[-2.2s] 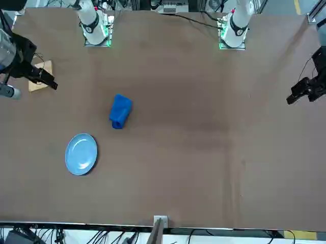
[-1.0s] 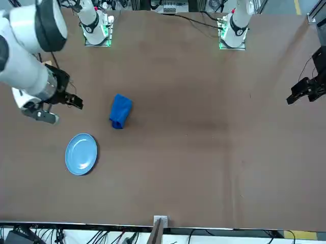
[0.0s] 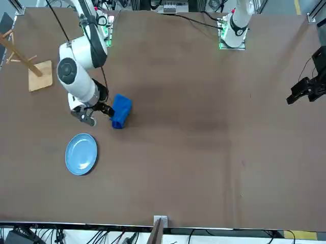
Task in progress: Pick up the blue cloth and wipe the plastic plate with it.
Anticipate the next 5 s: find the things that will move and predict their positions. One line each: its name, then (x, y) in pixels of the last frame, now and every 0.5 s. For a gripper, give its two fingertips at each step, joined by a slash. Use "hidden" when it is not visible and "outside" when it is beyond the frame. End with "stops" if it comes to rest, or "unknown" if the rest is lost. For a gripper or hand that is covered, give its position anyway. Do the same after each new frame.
blue cloth: (120, 110) (120, 110) (120, 110) (120, 110) (120, 110) (120, 111) (120, 111) (121, 112) (120, 113) (119, 116) (114, 120)
left gripper: (112, 116)/(114, 112) (121, 117)/(123, 112) (125, 118)/(127, 113) (127, 120)/(130, 114) (127, 120)/(130, 114) (126, 119)/(129, 114) (126, 118)/(129, 113) (126, 117)/(128, 113) (124, 115)/(126, 112) (122, 116)/(124, 112) (116, 119)/(118, 116)

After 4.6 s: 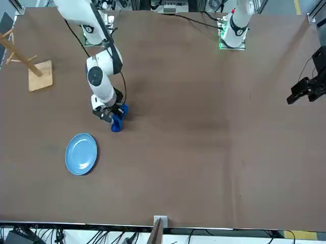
blue cloth: (119, 116) (111, 120) (98, 122) (77, 127) (69, 131) (68, 140) (69, 143) (71, 147) (73, 151) (74, 153) (75, 154)
left gripper: (122, 116)/(123, 113) (114, 120)/(115, 116) (101, 121)/(102, 118) (80, 124)/(81, 120) (72, 127)/(73, 124) (71, 138)/(72, 134) (72, 141)/(73, 137) (74, 145)/(75, 141) (76, 149)/(77, 145) (77, 151)/(78, 148) (78, 151)/(79, 148)

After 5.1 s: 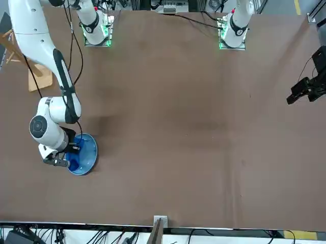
blue cloth: (75, 154) (76, 154) (81, 154) (87, 155) (86, 163) (81, 166) (79, 163) (76, 161) (83, 157) (84, 160) (79, 167)
left gripper: (78, 151)/(79, 148) (79, 151)/(81, 148) (84, 152)/(86, 149) (91, 155)/(93, 151) (90, 162)/(92, 159) (85, 164)/(86, 161) (83, 162)/(84, 158) (80, 159)/(81, 156) (86, 156)/(87, 152) (87, 159)/(88, 155) (83, 166)/(85, 162)

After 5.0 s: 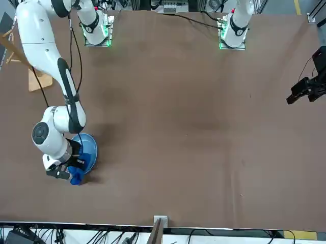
blue cloth: (79, 167) (73, 166) (76, 160) (84, 156) (87, 158) (85, 161) (81, 159) (77, 158) (80, 157) (85, 156) (83, 157)
left gripper: (83, 166)/(85, 162) (76, 164)/(77, 160) (79, 159)/(80, 155) (88, 155)/(89, 151) (90, 158)/(91, 155) (88, 161)/(90, 157) (84, 159)/(86, 156) (80, 158)/(82, 154) (83, 156)/(84, 153) (88, 155)/(89, 152) (86, 156)/(87, 153)

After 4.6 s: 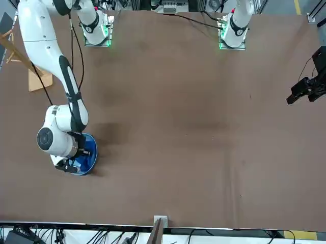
blue cloth: (86, 156) (82, 157) (78, 159) (74, 160) (79, 157) (79, 162) (79, 159) (80, 157) (85, 153) (104, 142) (114, 128)
left gripper: (90, 155)/(91, 151) (85, 157)/(86, 153) (81, 158)/(82, 155) (77, 160)/(78, 156) (83, 157)/(84, 154) (82, 162)/(83, 158) (82, 159)/(83, 155) (82, 156)/(83, 152) (87, 151)/(88, 147) (106, 142)/(107, 138) (117, 129)/(118, 126)

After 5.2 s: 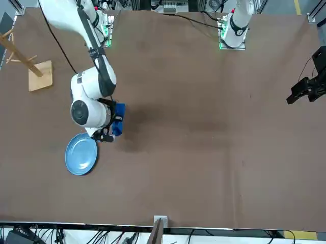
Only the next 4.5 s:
left gripper: (122, 120)/(123, 117) (126, 120)/(127, 117) (129, 122)/(130, 118) (127, 130)/(128, 125) (108, 142)/(109, 137) (87, 148)/(89, 142) (76, 139)/(77, 133) (64, 129)/(66, 124) (60, 117)/(61, 112) (55, 109)/(56, 104)

